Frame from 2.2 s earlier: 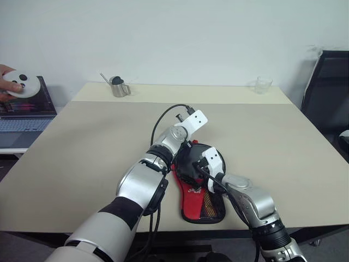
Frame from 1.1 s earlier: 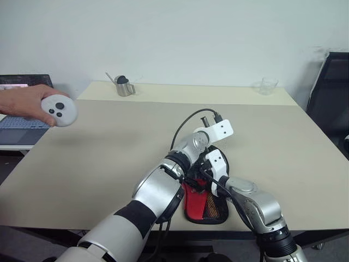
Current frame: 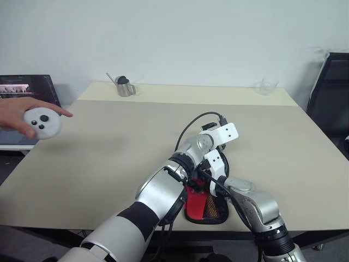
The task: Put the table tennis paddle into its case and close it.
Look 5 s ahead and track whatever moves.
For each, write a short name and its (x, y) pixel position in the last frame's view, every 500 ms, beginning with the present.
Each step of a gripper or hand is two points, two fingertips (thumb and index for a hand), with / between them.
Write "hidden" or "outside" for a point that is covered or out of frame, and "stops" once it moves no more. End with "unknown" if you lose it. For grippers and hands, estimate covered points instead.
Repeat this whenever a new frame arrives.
white handheld controller: (42, 123) (4, 110) hidden hidden hidden hidden hidden hidden (2, 127) (4, 126) (2, 124)
left gripper: (208, 133)/(219, 145) (195, 130)/(206, 143) (176, 118)/(187, 132) (161, 113)/(172, 128) (139, 129)/(141, 147) (158, 136)/(163, 153) (180, 141)/(188, 158) (195, 149)/(205, 160) (194, 151)/(203, 162) (195, 152)/(204, 163) (196, 152)/(205, 163)
right gripper: (195, 166)/(183, 178) (192, 165)/(179, 176) (193, 163)/(181, 174) (196, 161)/(184, 173) (203, 160)/(190, 172) (222, 128)/(206, 138) (236, 103)/(220, 108) (218, 130)/(211, 128) (210, 132)/(203, 137) (210, 134)/(206, 137) (212, 133)/(207, 136)
human hand: (32, 137)/(73, 116) (0, 127)/(30, 106) outside outside outside outside outside outside (2, 136)/(19, 136) stops

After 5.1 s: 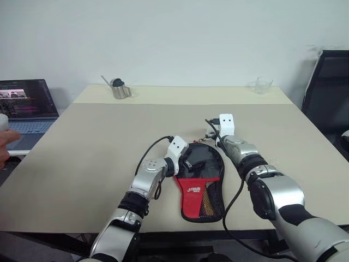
red and black paddle case: (200, 182) (200, 182) (201, 183) (203, 184) (204, 185) (205, 189) (205, 193) (204, 195) (201, 196) (197, 196) (193, 195)
white plush zipper charm: (214, 131) (226, 132) (236, 141) (240, 156) (239, 172) (237, 187) (235, 202) (234, 209) (236, 210) (233, 209) (227, 207)
white handheld controller: (2, 123) (1, 145) hidden hidden hidden hidden hidden hidden hidden hidden hidden
left gripper: (196, 152)/(206, 163) (197, 154)/(206, 164) (198, 154)/(207, 166) (198, 154)/(208, 167) (198, 154)/(209, 168) (200, 155)/(210, 170) (201, 156)/(211, 172) (200, 156)/(211, 173) (199, 156)/(209, 173) (197, 156)/(207, 172) (187, 149)/(196, 166)
right gripper: (213, 133)/(208, 136) (224, 134)/(220, 136) (235, 144)/(231, 146) (242, 158)/(239, 162) (245, 171)/(239, 177) (244, 186)/(239, 194) (243, 201)/(239, 211) (243, 207)/(239, 218) (244, 207)/(240, 220) (247, 192)/(243, 209) (241, 165)/(236, 178)
human hand: (2, 136)/(20, 135) (1, 158)/(16, 157) outside outside outside outside outside outside outside outside outside

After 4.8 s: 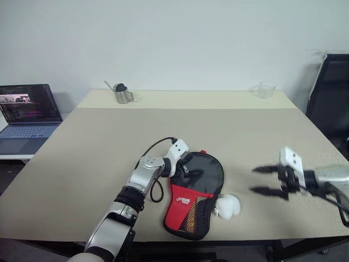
red and black paddle case: (194, 195) (192, 195) (194, 194) (195, 190) (195, 185) (196, 181) stops
white plush zipper charm: (227, 207) (227, 208) (228, 208) (230, 206) (232, 203) (233, 201) (233, 201) (233, 201) (232, 201) (232, 201) (238, 215)
left gripper: (193, 156)/(204, 171) (178, 138)/(184, 158) (171, 149)/(175, 170) (171, 147)/(177, 167) (173, 146)/(179, 166) (181, 143)/(188, 163) (195, 146)/(203, 164) (198, 155)/(206, 173) (198, 156)/(207, 174) (198, 156)/(207, 174) (197, 154)/(206, 171)
right gripper: (251, 171)/(249, 189) (226, 156)/(215, 160) (219, 163)/(215, 166) (217, 156)/(213, 161) (215, 147)/(211, 154) (214, 138)/(209, 147) (235, 146)/(228, 158) (239, 174)/(237, 190) (232, 187)/(230, 203) (230, 194)/(228, 207) (239, 210)/(238, 220)

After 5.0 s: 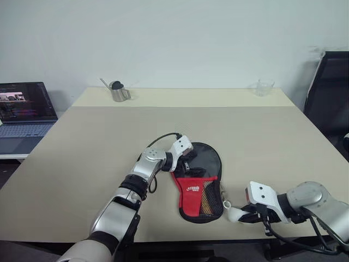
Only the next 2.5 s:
white plush zipper charm: (238, 215) (242, 233) (243, 255) (241, 249) (237, 251) (223, 249)
left gripper: (197, 154)/(206, 171) (196, 152)/(205, 168) (197, 152)/(206, 168) (198, 151)/(207, 167) (196, 152)/(205, 168) (165, 137)/(173, 155)
right gripper: (239, 210)/(238, 220) (244, 226)/(243, 239) (245, 247)/(246, 260) (243, 240)/(243, 253) (239, 231)/(251, 260) (257, 156)/(256, 176)

